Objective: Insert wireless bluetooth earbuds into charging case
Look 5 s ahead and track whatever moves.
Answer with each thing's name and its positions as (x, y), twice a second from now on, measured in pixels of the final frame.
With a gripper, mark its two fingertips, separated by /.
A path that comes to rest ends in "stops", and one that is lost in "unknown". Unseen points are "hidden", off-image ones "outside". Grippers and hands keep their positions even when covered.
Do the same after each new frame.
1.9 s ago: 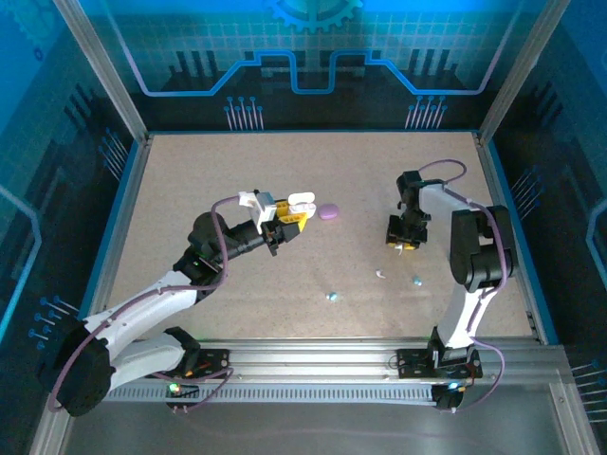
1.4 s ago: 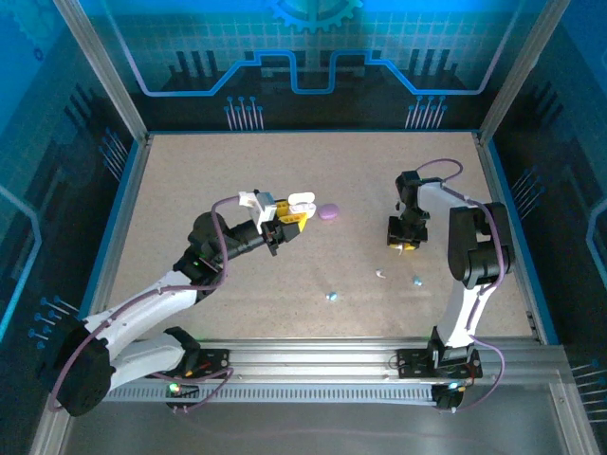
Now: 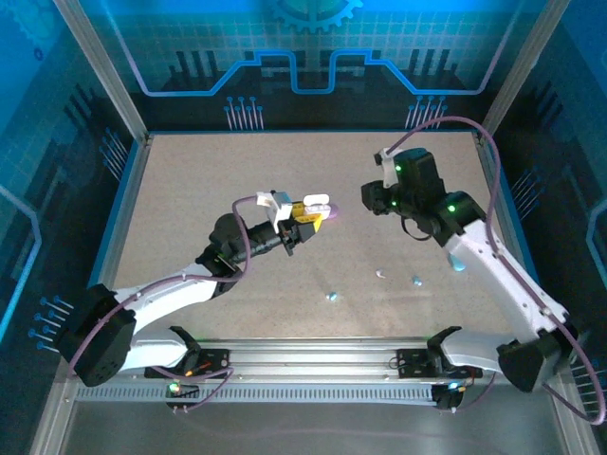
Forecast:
robot's right gripper: (367, 184)/(376, 183) (354, 175)/(363, 172) (335, 181)/(343, 178) (329, 183)/(337, 180) (326, 188)/(333, 185) (323, 193)/(332, 188) (323, 194)/(336, 188) (337, 185)/(351, 180) (398, 188)/(412, 195) (378, 247)/(393, 256) (370, 257)/(387, 265)

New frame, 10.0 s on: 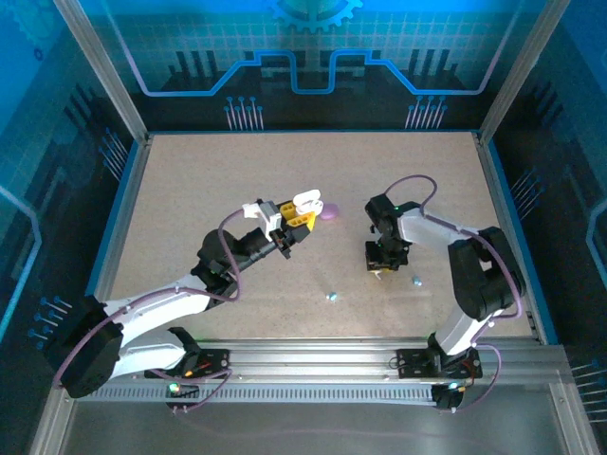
white charging case: (308, 203) (315, 205) (330, 202) (333, 201) stops
white earbud: (314, 206) (321, 207) (336, 203) hidden hidden hidden hidden hidden hidden hidden (344, 206)
white earbud: (377, 274) hidden hidden hidden hidden hidden hidden hidden hidden hidden (335, 210)
robot's left gripper: (308, 203)/(313, 209) (315, 205)/(320, 211) (331, 201)/(336, 206) (336, 199)/(342, 204) stops
robot's right gripper: (373, 265)/(381, 266) (371, 209)/(379, 211) (356, 175)/(363, 178) (345, 175)/(352, 177) (337, 178)/(344, 180) (332, 181)/(339, 182) (330, 181)/(337, 183) (332, 182)/(339, 184) (332, 187)/(340, 187) (331, 188)/(342, 188) (337, 170)/(352, 168)

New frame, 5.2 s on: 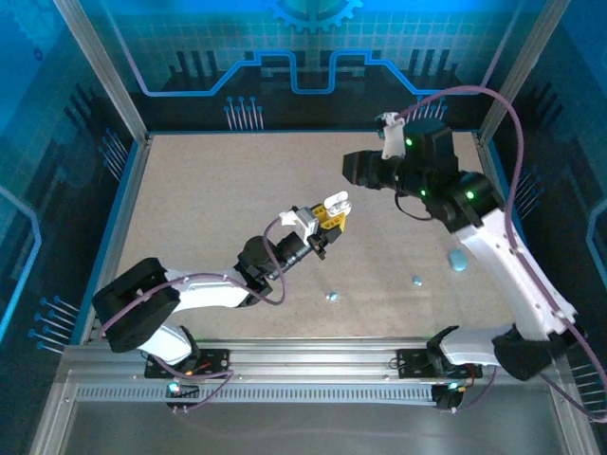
white charging case: (338, 205) (338, 211) (337, 213) (318, 217) (299, 220) (302, 227) stops
robot's left gripper: (337, 205)/(343, 211) (338, 209)/(343, 216) (335, 208)/(340, 214) (317, 200)/(322, 204) (290, 215)/(295, 213) (301, 225)/(306, 223) (298, 228)/(306, 224) (282, 223)/(297, 217) (268, 208)/(286, 205) stops
robot's right gripper: (345, 154)/(361, 154) (331, 182)/(346, 181) (336, 189)/(350, 187) (372, 181)/(390, 184) (391, 183)/(407, 192) (392, 189)/(407, 199) (398, 193)/(414, 204) (442, 217)/(457, 231) (466, 234)/(481, 249) (456, 233)/(472, 250) (447, 234)/(463, 249)

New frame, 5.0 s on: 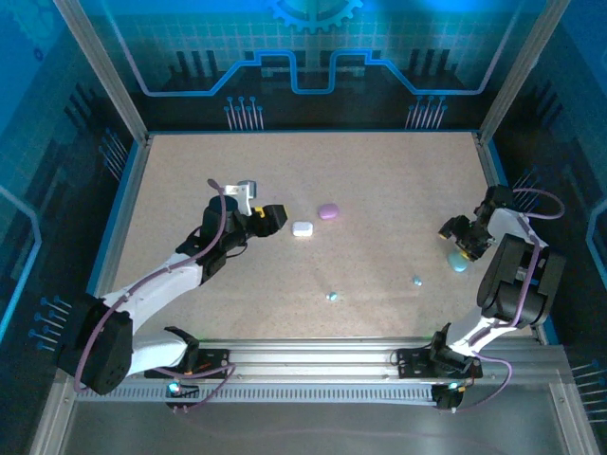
light blue charging case: (457, 260) (453, 260) (449, 259) (434, 256) (396, 251) (362, 252) (359, 254) (359, 255) (329, 219) (329, 217) (328, 211)
robot's left gripper: (266, 208)/(284, 207) (266, 208)/(284, 207) (266, 208)/(284, 207) (266, 208)/(284, 207) (262, 206)/(280, 204) (260, 207)/(278, 205) (260, 209)/(278, 206) (260, 210)/(279, 207) (286, 193)/(300, 195) (318, 204)/(329, 211) (325, 208)/(329, 210)
robot's right gripper: (448, 234)/(463, 249) (452, 239)/(468, 255) (444, 247)/(461, 260) (437, 252)/(449, 261) (382, 242)/(395, 244) (349, 250)/(364, 245) (349, 251)/(365, 247) (351, 250)/(363, 248) (328, 224)/(338, 214) (324, 219)/(332, 207) (323, 216)/(334, 201)

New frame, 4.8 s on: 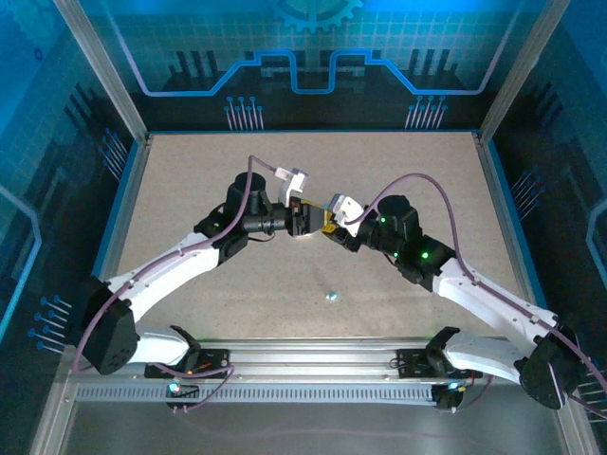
light blue charging case: (328, 214) (327, 207) (332, 200) (328, 204) (324, 209) (321, 213) stops
robot's left gripper: (325, 209)/(332, 214) (322, 201)/(325, 200) (325, 195)/(327, 194) (326, 195)/(327, 194) (319, 200)/(324, 217) (322, 209)/(324, 224) (322, 211)/(324, 227) (324, 209)/(326, 223) (323, 211)/(326, 222) (324, 216)/(326, 228) (324, 216)/(326, 227)
robot's right gripper: (323, 216)/(331, 204) (328, 211)/(343, 192) (330, 208)/(343, 189) (333, 205)/(341, 192) (325, 209)/(328, 199) (327, 217)/(327, 207) (327, 220)/(327, 210) (328, 218)/(329, 208) (330, 216)/(332, 203) (332, 203)/(336, 189) (327, 206)/(329, 197)

